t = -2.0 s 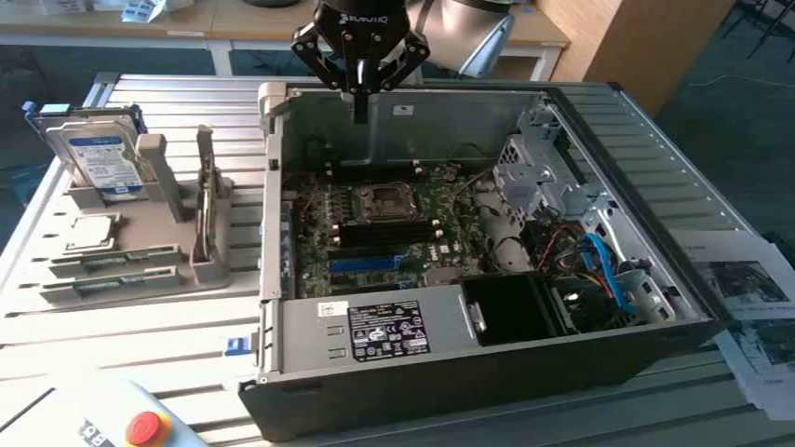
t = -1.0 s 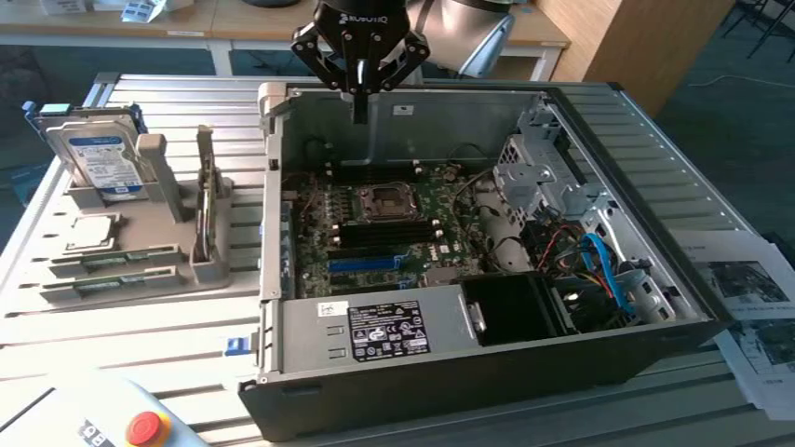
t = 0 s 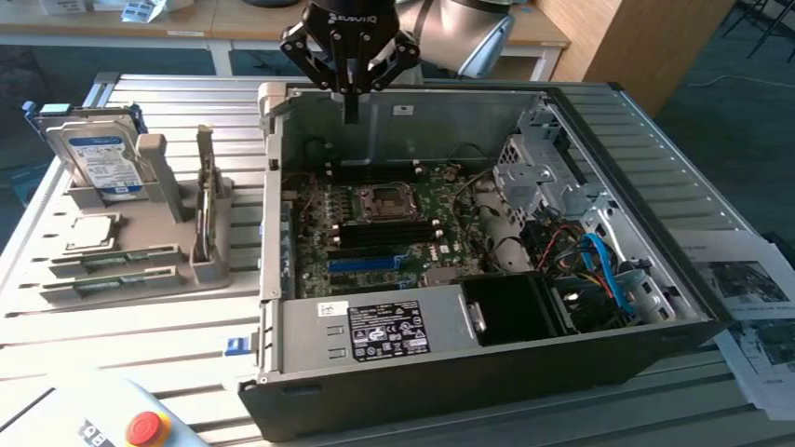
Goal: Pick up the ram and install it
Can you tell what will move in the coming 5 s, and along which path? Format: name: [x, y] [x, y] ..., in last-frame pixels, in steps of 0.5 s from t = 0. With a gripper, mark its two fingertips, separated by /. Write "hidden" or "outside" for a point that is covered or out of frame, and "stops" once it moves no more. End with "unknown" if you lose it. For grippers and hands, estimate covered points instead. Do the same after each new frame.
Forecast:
black two-finger gripper: [348, 123]/[355, 123] [334, 123]/[342, 123] [321, 123]/[328, 123] [308, 123]/[315, 123] [294, 123]/[301, 123] [278, 123]/[286, 123] [262, 124]/[270, 124] [246, 124]/[255, 124] [230, 124]/[239, 124] [212, 125]/[220, 125] [192, 125]/[201, 125]

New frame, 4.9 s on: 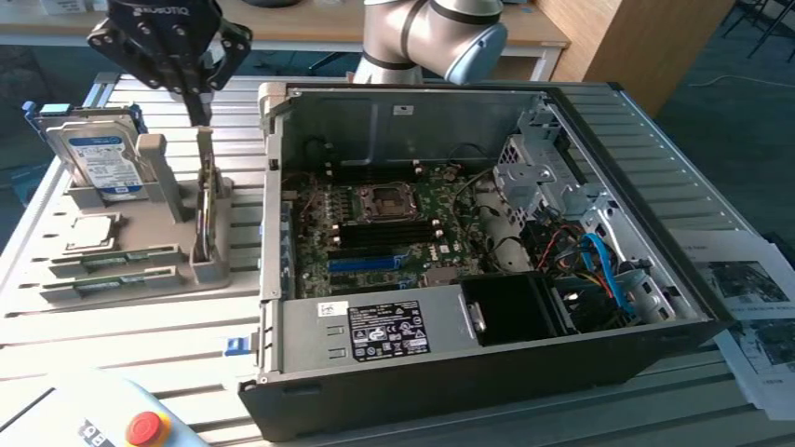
black two-finger gripper: [196, 125]/[205, 125] [177, 125]/[185, 125] [157, 125]/[166, 125] [138, 125]/[147, 125] [118, 126]/[127, 125] [98, 126]/[107, 125] [77, 127]/[87, 125] [61, 128]/[71, 127] [48, 129]/[58, 128] stops

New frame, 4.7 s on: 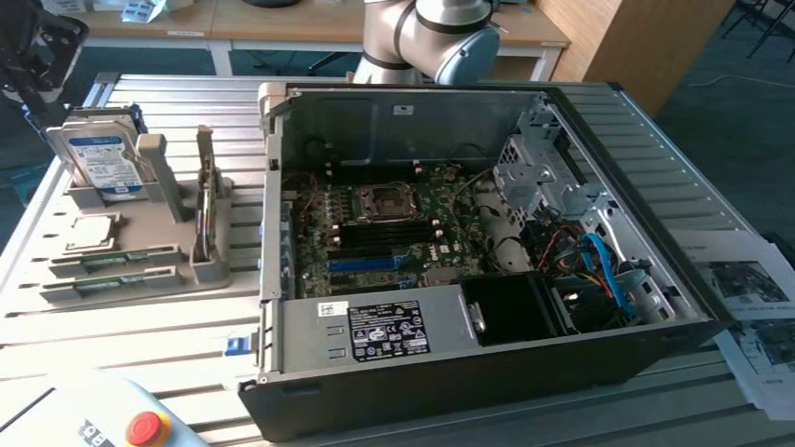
black two-finger gripper: [48, 129]/[58, 128] [53, 123]/[62, 122] [57, 117]/[66, 115] [60, 115]/[68, 114] [62, 116]/[70, 115] stops

